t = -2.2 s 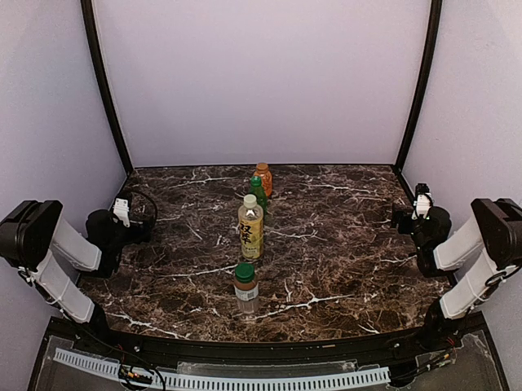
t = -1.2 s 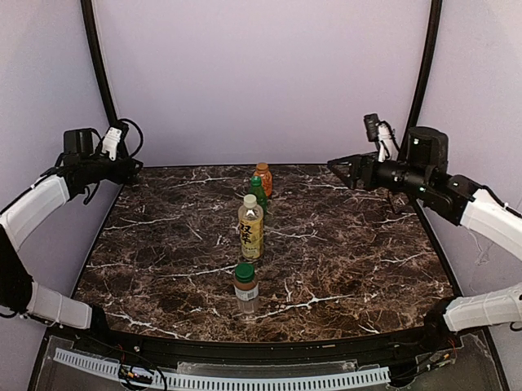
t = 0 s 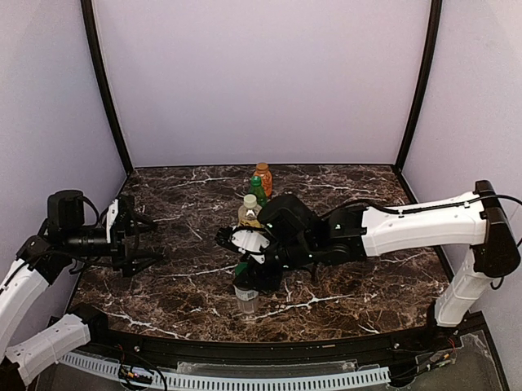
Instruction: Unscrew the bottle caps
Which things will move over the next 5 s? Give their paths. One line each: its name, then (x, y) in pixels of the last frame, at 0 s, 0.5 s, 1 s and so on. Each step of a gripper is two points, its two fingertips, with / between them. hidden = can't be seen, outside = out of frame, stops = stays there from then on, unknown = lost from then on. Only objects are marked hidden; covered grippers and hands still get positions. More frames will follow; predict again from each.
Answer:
clear bottle with brown and white label: (246, 291) (220, 256) (190, 214) (180, 195) (178, 186) (172, 171) (167, 159) (166, 162) (164, 173) (166, 191) (172, 191)
green bottle cap: (245, 271) (228, 229) (211, 182) (206, 165) (204, 160) (201, 156) (199, 152) (198, 155) (194, 164) (195, 176) (200, 174)
robot's left gripper: (157, 226)/(162, 256) (174, 236)/(175, 267) (176, 197)/(179, 236) (182, 199)/(186, 223) (176, 191)/(182, 213) (152, 151)/(162, 172) (148, 147)/(158, 168) (149, 148)/(159, 168) (148, 161)/(156, 183) (162, 196)/(167, 221) (169, 191)/(176, 215)
robot's right gripper: (235, 283)/(242, 264) (214, 246)/(220, 235) (198, 181)/(209, 176) (190, 166)/(200, 162) (187, 175)/(213, 166) (201, 155)/(226, 159) (194, 156)/(208, 161) (196, 154)/(204, 157) (192, 171)/(200, 170) (191, 202)/(192, 200) (198, 203)/(211, 178)

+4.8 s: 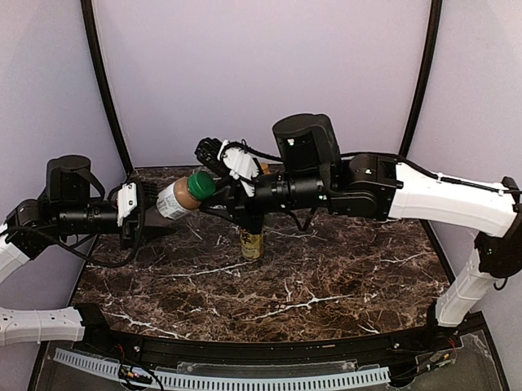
clear bottle with brown and white label: (173, 203) (170, 168) (168, 157) (167, 158) (164, 167) (162, 193) (166, 225) (166, 228) (172, 202) (172, 184) (170, 168)
green bottle cap: (201, 185) (197, 153) (197, 146) (197, 147) (194, 154) (191, 177) (196, 216) (197, 219) (204, 189) (202, 172) (200, 156)
robot's left gripper: (172, 204)/(175, 229) (155, 161)/(166, 182) (148, 150)/(161, 170) (149, 149)/(161, 169) (151, 160)/(161, 182) (159, 191)/(164, 216) (165, 227)/(164, 252) (169, 227)/(168, 253) (171, 200)/(175, 225) (157, 163)/(168, 185) (155, 160)/(166, 181)
robot's right gripper: (199, 208)/(202, 200) (200, 147)/(226, 143) (189, 134)/(210, 142) (192, 141)/(205, 146) (188, 155)/(198, 156) (181, 185)/(188, 169) (195, 228)/(192, 206) (191, 238)/(186, 195) (190, 208)/(206, 150) (201, 123)/(230, 124) (193, 146)/(213, 147)

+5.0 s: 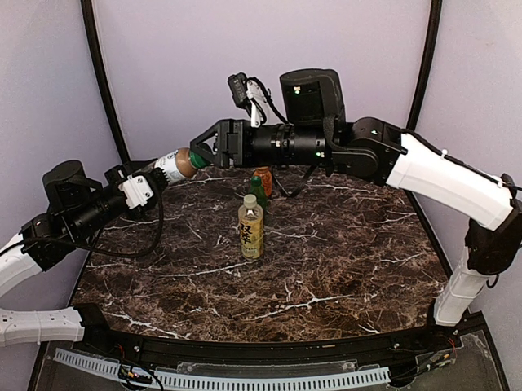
clear bottle with brown and white label: (170, 168) (170, 168) (165, 185) (165, 227) (166, 236) (167, 231) (174, 206) (175, 190) (175, 189) (175, 187) (172, 203)
green bottle cap: (200, 156) (198, 156) (193, 171) (195, 218) (196, 229) (198, 226) (204, 195) (204, 176) (202, 175) (201, 174) (201, 192)
robot's left gripper: (155, 160)/(166, 181) (155, 159)/(166, 181) (160, 180)/(168, 204) (165, 228)/(165, 253) (165, 235)/(164, 260) (172, 229)/(170, 255) (171, 205)/(175, 230) (166, 187)/(174, 210) (166, 186)/(174, 209) (166, 185)/(174, 208) (168, 196)/(174, 220)
robot's right gripper: (193, 145)/(214, 147) (194, 152)/(206, 153) (187, 172)/(197, 164) (195, 234)/(193, 213) (200, 242)/(194, 221) (193, 251)/(189, 191) (203, 212)/(217, 154) (195, 140)/(230, 142) (194, 169)/(219, 170) (195, 170)/(208, 171) (195, 188)/(205, 180)

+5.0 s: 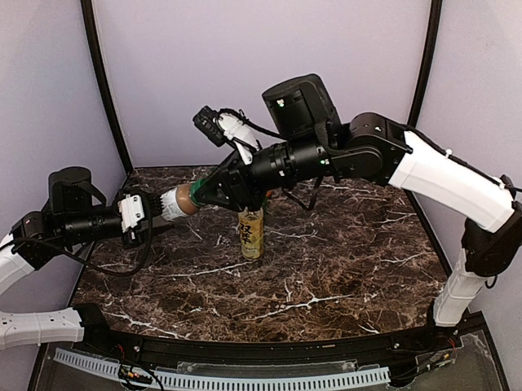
clear bottle with brown and white label: (172, 204) (175, 243) (175, 235) (175, 221) (175, 209) (174, 207) (169, 195) (156, 177) (153, 168) (181, 155) (210, 143)
green bottle cap: (201, 193) (205, 240) (258, 246) (331, 250) (396, 255) (395, 259) stops
robot's left gripper: (169, 202)/(174, 226) (174, 238)/(172, 262) (173, 241)/(171, 266) (172, 220)/(174, 245) (170, 212)/(173, 237) (170, 211)/(173, 235) (171, 202)/(174, 227) (175, 195)/(170, 221) (173, 192)/(166, 219) (173, 192)/(166, 219) (172, 184)/(168, 235)
robot's right gripper: (196, 197)/(205, 186) (210, 248)/(207, 227) (220, 212)/(219, 188) (371, 168)/(383, 166) (392, 255)/(402, 256) (385, 256)/(406, 259) (333, 164)/(363, 158) (181, 151)/(191, 104) (146, 149)/(149, 115) (141, 145)/(142, 131) (151, 152)/(153, 137)

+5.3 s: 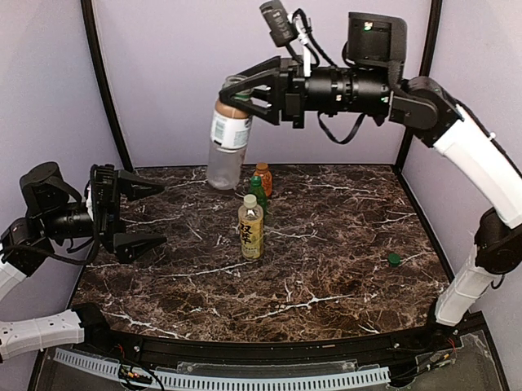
clear bottle with brown and white label: (230, 134) (373, 141) (386, 193) (383, 195) (381, 197) stops
robot's left gripper: (163, 186)/(165, 237) (147, 181)/(160, 221) (105, 188)/(133, 198) (102, 187)/(130, 194) (102, 186)/(130, 192) (101, 183)/(129, 189) (101, 182)/(129, 189) (101, 196)/(127, 196) (99, 211)/(124, 206) (101, 210)/(124, 207) (115, 207)/(134, 210)
robot's right gripper: (222, 94)/(228, 85) (369, 111)/(380, 109) (389, 168)/(398, 168) (381, 179)/(390, 178) (379, 179)/(388, 177) (373, 181)/(388, 178) (375, 159)/(399, 157) (324, 113)/(340, 108) (248, 201)/(261, 180) (244, 206)/(248, 198) (242, 203)/(244, 198)

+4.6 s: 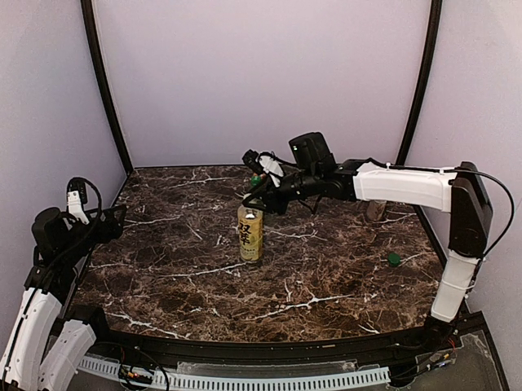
yellow-labelled tea bottle: (250, 231) (242, 228) (182, 215) (175, 213) (171, 208) (159, 177) (149, 168) (147, 168) (155, 189) (162, 225) (163, 237)
robot's left gripper: (101, 210)/(125, 207) (120, 208)/(137, 213) (162, 204)/(171, 228) (174, 214)/(178, 234) (175, 214)/(178, 228) (146, 173)/(156, 191) (136, 155)/(144, 172) (137, 155)/(145, 171) (147, 178)/(154, 197) (160, 225)/(161, 245) (164, 238)/(163, 257)
robot's right gripper: (244, 204)/(248, 198) (239, 197)/(242, 192) (192, 169)/(197, 168) (183, 168)/(187, 166) (181, 167)/(189, 163) (191, 155)/(213, 153) (181, 159)/(199, 161) (183, 163)/(189, 163) (181, 175)/(187, 171) (189, 223)/(188, 211) (195, 235)/(190, 223)

